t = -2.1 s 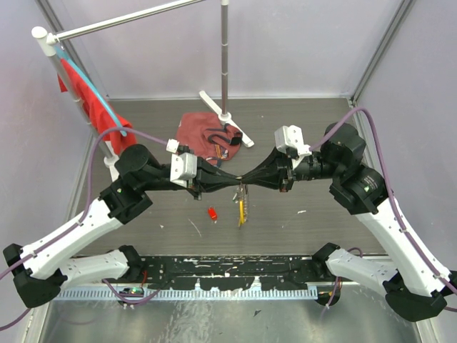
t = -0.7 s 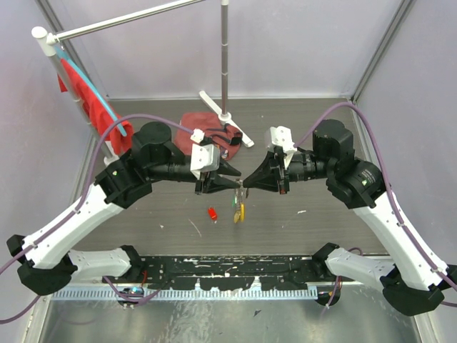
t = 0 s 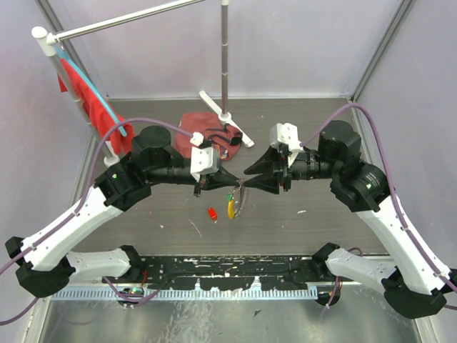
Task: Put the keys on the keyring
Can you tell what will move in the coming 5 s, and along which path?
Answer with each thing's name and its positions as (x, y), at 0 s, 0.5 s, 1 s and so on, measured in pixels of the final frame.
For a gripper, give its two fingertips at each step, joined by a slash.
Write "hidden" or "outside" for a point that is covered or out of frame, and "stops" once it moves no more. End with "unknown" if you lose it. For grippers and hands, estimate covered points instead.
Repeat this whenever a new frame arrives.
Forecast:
large keyring with yellow grip and tagged keys: (236, 199) (231, 199) (233, 184) (237, 184) (235, 187) (239, 189) (242, 187) (244, 188) (242, 186) stops
robot's left gripper: (239, 181)/(239, 181) (231, 177)/(231, 177) (230, 164)/(230, 164) (231, 163)/(231, 163) (234, 167)/(234, 167) (239, 169)/(239, 169) (243, 164)/(243, 164) stops
robot's right gripper: (244, 183)/(244, 173) (244, 178)/(244, 167) (240, 176)/(241, 165) (238, 189)/(237, 178) (254, 182)/(255, 167) (247, 180)/(250, 162) (245, 177)/(249, 162) (247, 167)/(247, 167) (248, 174)/(251, 160) (244, 176)/(248, 160) (243, 177)/(247, 161)

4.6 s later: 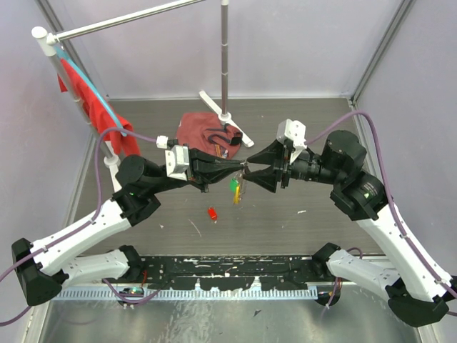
large keyring with yellow grip and tagged keys: (239, 184) (240, 184) (241, 184) (243, 184) (244, 183) (242, 182) (240, 183) (244, 183) (252, 186) (260, 189) (267, 188)
robot's left gripper: (243, 163)/(243, 163) (243, 162)/(243, 162) (244, 161)/(244, 161) (243, 160)/(243, 160) (243, 159)/(243, 159) (243, 159)/(243, 159) (243, 160)/(243, 160) (247, 156)/(247, 156) (255, 169)/(255, 169) (269, 167)/(271, 170) (256, 151)/(272, 167)
robot's right gripper: (243, 175)/(247, 160) (244, 179)/(248, 162) (246, 178)/(251, 159) (244, 174)/(248, 158) (242, 165)/(243, 163) (249, 163)/(249, 161) (249, 168)/(254, 155) (269, 166)/(291, 137) (278, 152)/(306, 130) (280, 152)/(308, 132) (284, 155)/(312, 135)

